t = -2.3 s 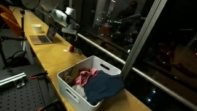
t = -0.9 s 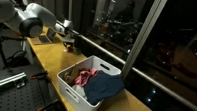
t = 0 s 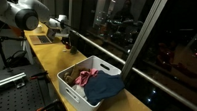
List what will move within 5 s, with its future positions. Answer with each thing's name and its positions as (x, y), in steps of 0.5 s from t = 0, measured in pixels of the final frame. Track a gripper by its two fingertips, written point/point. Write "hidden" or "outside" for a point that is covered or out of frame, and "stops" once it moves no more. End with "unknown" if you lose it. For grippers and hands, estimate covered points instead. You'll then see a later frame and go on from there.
red plush vegetable with green leaves: (71, 49) (75, 46) (78, 47) (81, 49) (84, 61) (88, 79) (92, 97) (93, 101) stops
gripper: (67, 47)/(67, 47) (71, 44)/(71, 44) (74, 46)/(74, 46) (77, 46)/(77, 46) (82, 48)/(82, 48) (95, 52)/(88, 51) (114, 41)/(84, 41) (114, 37)/(82, 38) (114, 37)/(82, 38) (114, 37)/(82, 38) (123, 50)/(94, 49)

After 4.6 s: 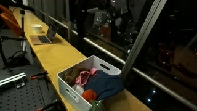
red plush vegetable with green leaves: (93, 101) (93, 101) (93, 101) (93, 101) (93, 101) (93, 101) (93, 101) (93, 99) (94, 89) (95, 78) (94, 74)
gripper: (114, 38)/(83, 39) (123, 55)/(96, 53) (118, 88)/(94, 84) (113, 104)/(90, 101) (105, 104)/(87, 102) outside outside outside (108, 61)/(107, 61) (106, 51)/(105, 51) (109, 57)/(102, 57)

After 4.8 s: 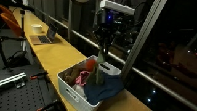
red plush vegetable with green leaves: (95, 72) (93, 77) (91, 82) (91, 82) (91, 82) (91, 82) (91, 82) (92, 82) (92, 78) (92, 74) (93, 76)
navy blue cloth: (103, 86) (103, 86) (104, 86) (104, 86) (104, 86) (104, 87) (103, 87) (104, 86) (105, 79) (104, 71) (102, 73)
gripper: (107, 54)/(103, 54) (112, 59)/(99, 58) (121, 57)/(108, 59) (122, 67)/(112, 72) (122, 79)/(113, 85) (120, 84)/(112, 90) (119, 86)/(115, 89) (119, 86)/(119, 86) (119, 70)/(118, 70) (102, 49)/(102, 49) (97, 66)/(97, 66)

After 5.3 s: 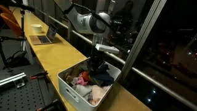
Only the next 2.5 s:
gripper: (94, 75)/(94, 75) (90, 78)/(90, 78) (93, 82)/(91, 82) (101, 71)/(93, 72) (107, 59)/(96, 60) unknown

